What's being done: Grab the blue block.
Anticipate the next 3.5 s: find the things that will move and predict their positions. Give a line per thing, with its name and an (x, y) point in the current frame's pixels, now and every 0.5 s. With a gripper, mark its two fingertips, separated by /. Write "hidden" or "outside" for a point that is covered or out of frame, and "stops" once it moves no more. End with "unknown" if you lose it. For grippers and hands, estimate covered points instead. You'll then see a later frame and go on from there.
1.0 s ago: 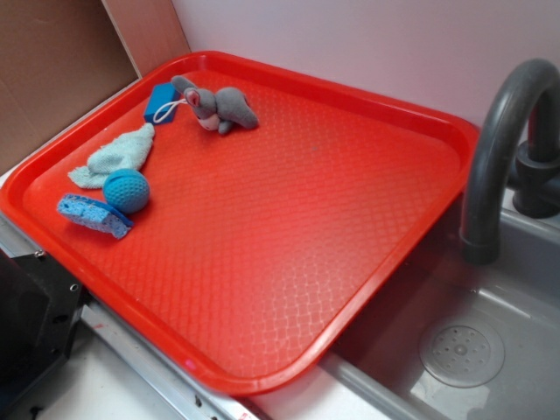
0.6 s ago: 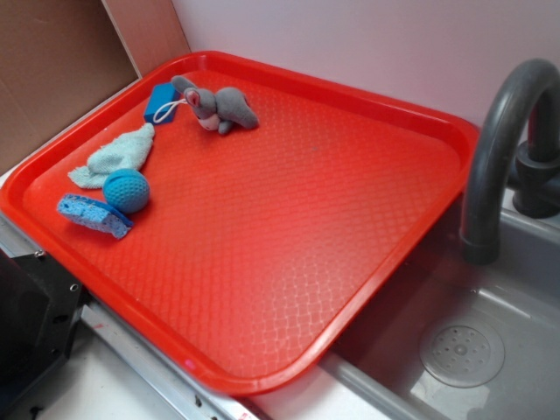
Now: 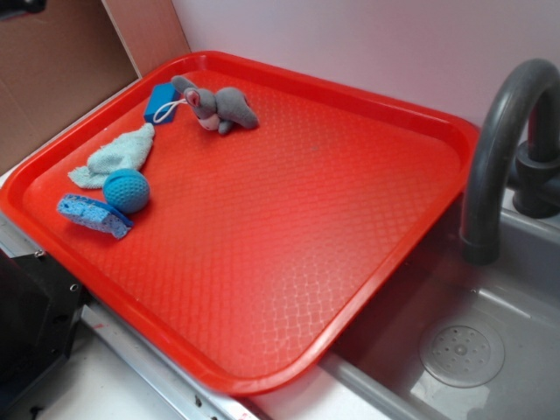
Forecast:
blue block: (162, 103) (162, 103) (162, 103) (162, 103) (165, 102) (173, 100) (154, 81) (114, 45)
robot's right gripper: outside/(26, 10) (7, 25)/(66, 7) (71, 47)/(126, 34) (104, 80)/(157, 65) (137, 111)/(188, 98) (158, 112)/(198, 104) (144, 108)/(182, 101) (96, 38)/(141, 27)

